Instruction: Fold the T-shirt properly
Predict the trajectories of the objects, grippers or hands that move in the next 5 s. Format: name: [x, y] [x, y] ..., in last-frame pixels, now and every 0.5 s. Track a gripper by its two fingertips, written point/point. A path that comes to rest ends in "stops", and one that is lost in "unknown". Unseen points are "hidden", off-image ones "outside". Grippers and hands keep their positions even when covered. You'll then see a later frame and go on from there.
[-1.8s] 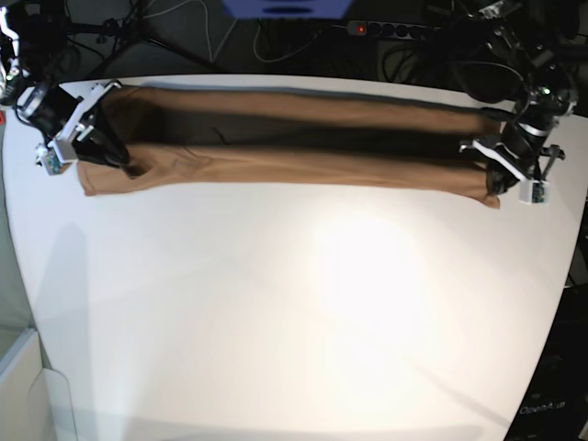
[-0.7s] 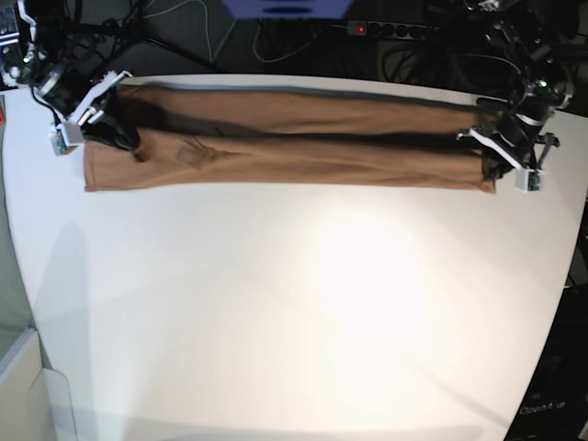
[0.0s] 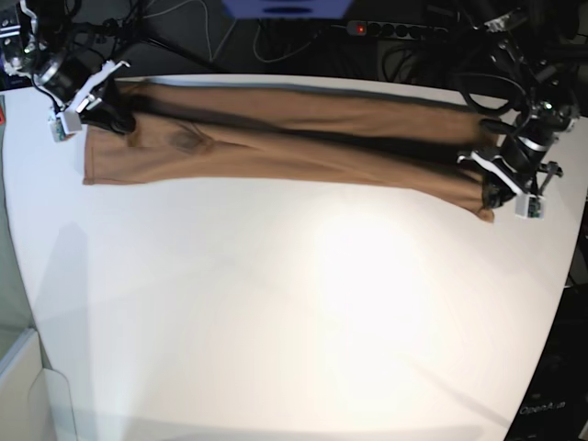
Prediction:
brown T-shirt: [287, 139] [285, 138] [284, 136] [286, 135] [289, 135] [294, 132] [293, 130] [287, 130] [288, 132] [287, 137] [280, 152]
robot's left gripper: [490, 205]/[487, 205] [489, 190]/[486, 189] [489, 176]/[486, 175] [500, 187]/[498, 187] [482, 193]/[479, 192] [513, 172]/[510, 172] [504, 162]/[501, 161] [498, 140]/[491, 140] [499, 139]/[482, 137] [463, 145]/[461, 144] [457, 175]/[455, 175]
robot's right gripper: [132, 136]/[131, 137] [131, 141]/[129, 142] [131, 141]/[130, 142] [133, 141]/[131, 142] [130, 144]/[129, 145] [128, 148]/[127, 149] [128, 146]/[126, 147] [118, 156]/[100, 161] [119, 156]/[101, 161] [112, 156]/[105, 158] [98, 177]/[93, 177]

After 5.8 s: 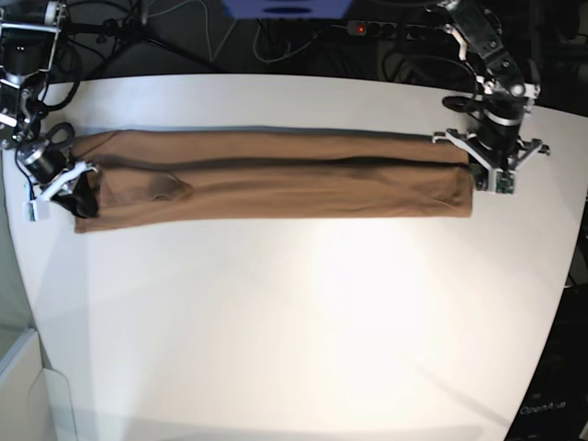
brown T-shirt: [268, 176] [268, 176] [268, 177] [269, 177] [269, 177] [266, 178] [253, 180] [237, 182] [222, 183] [217, 183] [217, 183]
robot's left gripper: [480, 185]/[478, 185] [514, 173]/[481, 173] [509, 171]/[480, 172] [498, 187]/[470, 189] [476, 188]/[448, 188] [462, 184]/[458, 184] [439, 206]/[435, 205] [332, 215]/[329, 213] [270, 203]/[267, 200] [244, 207]/[241, 205] [249, 216]/[222, 191]
robot's right gripper: [89, 215]/[83, 215] [90, 215]/[84, 215] [92, 215]/[87, 215] [96, 216]/[90, 216] [98, 217]/[92, 217] [98, 217]/[92, 217] [103, 218]/[97, 219] [104, 218]/[98, 219] [105, 218]/[100, 218] stops

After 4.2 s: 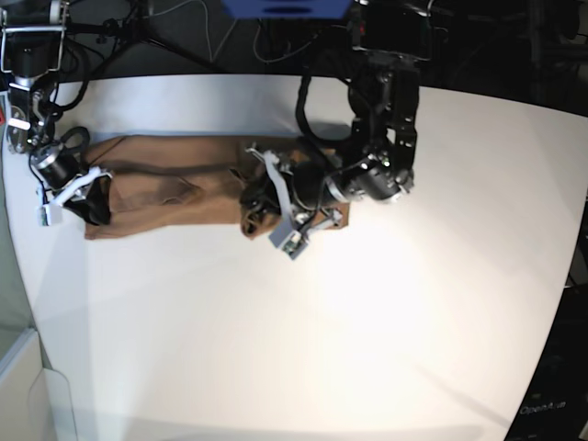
brown T-shirt: [218, 183] [217, 183] [217, 183] [220, 180] [224, 176] [223, 176] [232, 177] stops
robot's left gripper: [252, 204]/[249, 201] [244, 205]/[241, 202] [257, 220]/[238, 203] [278, 182]/[276, 181] [288, 181]/[286, 180] [309, 174]/[307, 173] [326, 176]/[324, 175] stops
robot's right gripper: [109, 217]/[103, 218] [109, 218]/[103, 218] [110, 218]/[104, 218] [111, 218]/[105, 219] [110, 187]/[103, 190] [64, 199]/[56, 201] [82, 179]/[58, 179] [104, 176]/[82, 174] [116, 185]/[95, 182] [129, 183]/[110, 178] [136, 177]/[124, 174]

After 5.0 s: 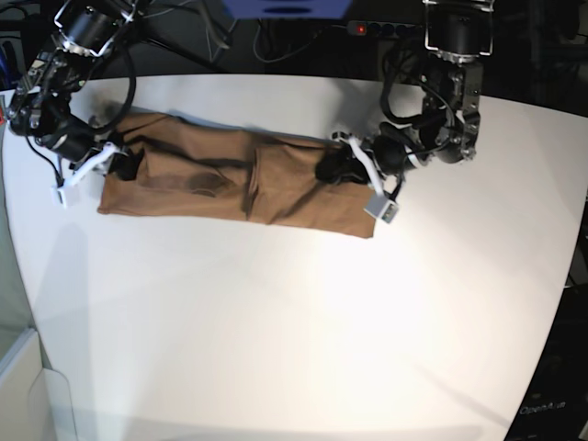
brown T-shirt: [236, 177] [233, 177] [256, 181] [279, 188] [294, 190] [303, 187] [306, 186] [306, 183] [301, 179] [298, 179] [296, 179]
robot's left gripper: [328, 176]/[326, 175] [328, 175]/[326, 175] [328, 174]/[326, 173] [327, 172]/[325, 171] [328, 170]/[326, 168] [324, 163]/[322, 162] [381, 173]/[379, 172] [395, 166]/[393, 166] [374, 165]/[372, 164] [376, 164]/[374, 163] [384, 150]/[383, 149]
robot's right gripper: [136, 177]/[124, 174] [122, 186]/[116, 187] [193, 189]/[187, 191] [270, 220]/[265, 224] [321, 226]/[316, 230] [334, 227]/[329, 231] [335, 221]/[330, 225] [354, 210]/[349, 214] [376, 197]/[372, 201] [346, 200]/[342, 204] [243, 213]/[239, 217]

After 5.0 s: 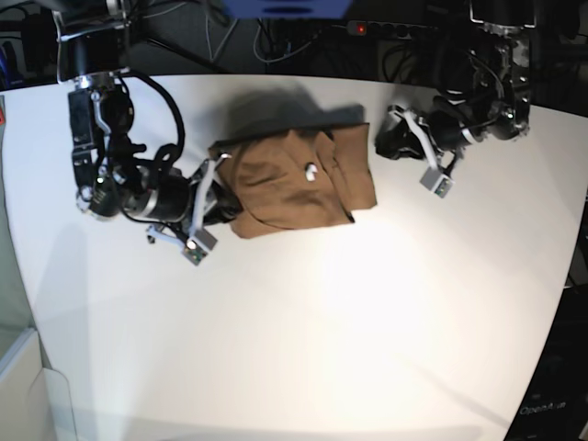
brown T-shirt: [296, 179] [286, 185] [276, 190] [280, 191] [280, 191] [277, 192] [278, 197] [275, 194] stops
robot's left gripper: [384, 150]/[383, 149] [347, 130]/[345, 128] [346, 157]/[345, 155] [445, 233]/[443, 232] [382, 162]/[380, 161] [342, 176]/[341, 175] [343, 206]/[341, 205] [311, 233]/[309, 232] [369, 220]/[368, 219] [477, 123]/[476, 121] [437, 29]/[435, 28]
robot's right gripper: [243, 213]/[239, 217] [209, 210]/[205, 214] [208, 178]/[204, 181] [234, 146]/[230, 150] [175, 183]/[171, 187] [180, 228]/[176, 231] [219, 188]/[215, 192] [243, 143]/[239, 147] [208, 154]/[204, 157] [126, 99]/[121, 102] [141, 24]/[136, 25]

